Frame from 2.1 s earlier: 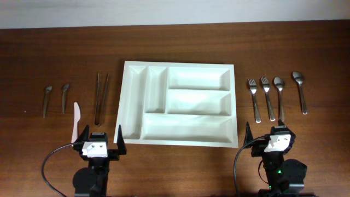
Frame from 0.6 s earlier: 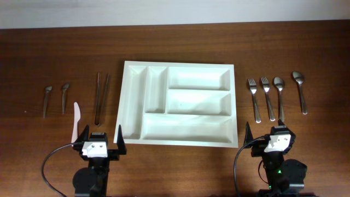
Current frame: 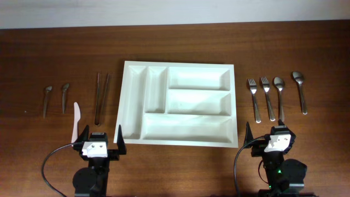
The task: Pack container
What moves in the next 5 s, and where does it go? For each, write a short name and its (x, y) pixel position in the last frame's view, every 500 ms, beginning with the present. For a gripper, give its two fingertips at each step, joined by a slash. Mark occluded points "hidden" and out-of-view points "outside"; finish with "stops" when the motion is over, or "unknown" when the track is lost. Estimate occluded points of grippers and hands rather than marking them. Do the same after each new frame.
robot's left gripper: (89, 126)/(119, 126) (82, 123)/(114, 122) (85, 115)/(115, 113) (88, 117)/(117, 114) stops
robot's right gripper: (248, 123)/(277, 121) (260, 114)/(292, 116) (271, 90)/(305, 94) (256, 90)/(283, 92) (248, 91)/(272, 94) (243, 93)/(266, 96) (243, 92)/(264, 94) (247, 92)/(260, 93) (250, 97)/(262, 97) (255, 97)/(257, 97) (257, 101)/(257, 101)

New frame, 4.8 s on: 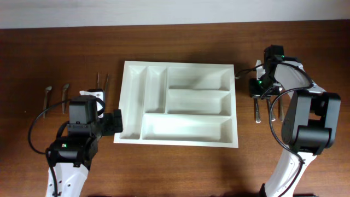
silver fork: (256, 99) (262, 85) (230, 97) (205, 106) (198, 105) (194, 106) stops
robot's right gripper: (256, 98)/(256, 98) (258, 77)/(258, 77) (203, 96)/(203, 96) (201, 107)/(201, 107) (201, 110)/(202, 103) (200, 100)/(203, 90) (274, 56)/(300, 51) (275, 104)/(306, 109) (263, 102)/(291, 103) (261, 88)/(286, 87) (257, 95)/(280, 94)

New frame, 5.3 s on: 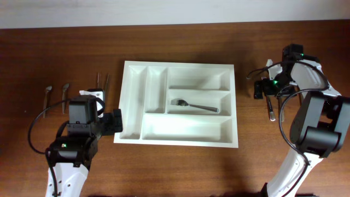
silver fork: (268, 97) (268, 97) (268, 97) (267, 97) (269, 92) (254, 83) (217, 93) (198, 108) (193, 110) stops
robot's right gripper: (255, 98)/(278, 96) (255, 99)/(277, 97) (255, 100)/(277, 98) (262, 100)/(269, 100) (266, 101)/(266, 101) (264, 73)/(265, 73) (207, 98)/(207, 98) (204, 108)/(204, 106) (206, 104)/(209, 92) (295, 64)/(322, 62) (277, 82)/(298, 81)

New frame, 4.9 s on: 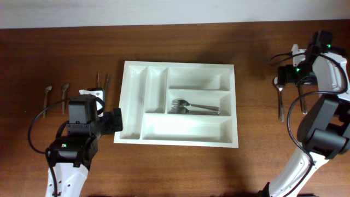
large silver spoon: (280, 96) (280, 96) (280, 96) (280, 96) (261, 74) (213, 71) (204, 80) (197, 84) stops
robot's right gripper: (278, 82)/(300, 81) (274, 89)/(291, 88) (276, 93)/(284, 92) (279, 93)/(279, 93) (255, 66)/(255, 66) (203, 69)/(203, 69) (198, 80)/(198, 80) (202, 84)/(203, 75) (315, 49)/(332, 46) (302, 75)/(315, 75) (297, 82)/(309, 82)

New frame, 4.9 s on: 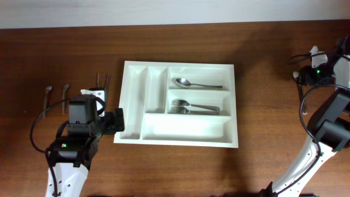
large silver spoon: (301, 90) (301, 90) (301, 90) (261, 81) (221, 73) (203, 77) (201, 85) stops
robot's left gripper: (91, 114)/(120, 112) (91, 114)/(120, 112) (92, 114)/(121, 112) (92, 113)/(121, 111) (92, 112)/(121, 111) (92, 112)/(121, 111) (92, 112)/(121, 111) (92, 118)/(121, 116) (74, 109)/(105, 103) (89, 101)/(114, 99) (88, 108)/(112, 106)
robot's right gripper: (298, 81)/(310, 81) (294, 87)/(304, 87) (299, 87)/(299, 87) (289, 63)/(290, 63) (210, 62)/(210, 61) (197, 78)/(197, 78) (195, 90)/(197, 73) (266, 42)/(295, 24) (287, 78)/(316, 82) (284, 86)/(312, 91) (284, 86)/(312, 92)

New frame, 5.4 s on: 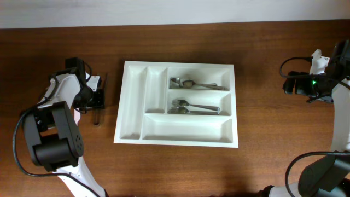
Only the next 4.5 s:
metal tongs: (101, 100) (99, 96) (125, 68) (199, 109) (192, 119) (186, 126) (184, 128) stops
robot's left gripper: (95, 108)/(104, 108) (98, 105)/(99, 105) (128, 74)/(130, 75) (188, 110)/(188, 113) (184, 128)/(184, 131) (177, 121)/(178, 131) (160, 93)/(170, 116) (55, 95)/(87, 96) (63, 123)/(89, 122) (71, 131)/(95, 134)
robot's right gripper: (284, 86)/(312, 92) (285, 86)/(312, 91) (288, 85)/(316, 92) stops

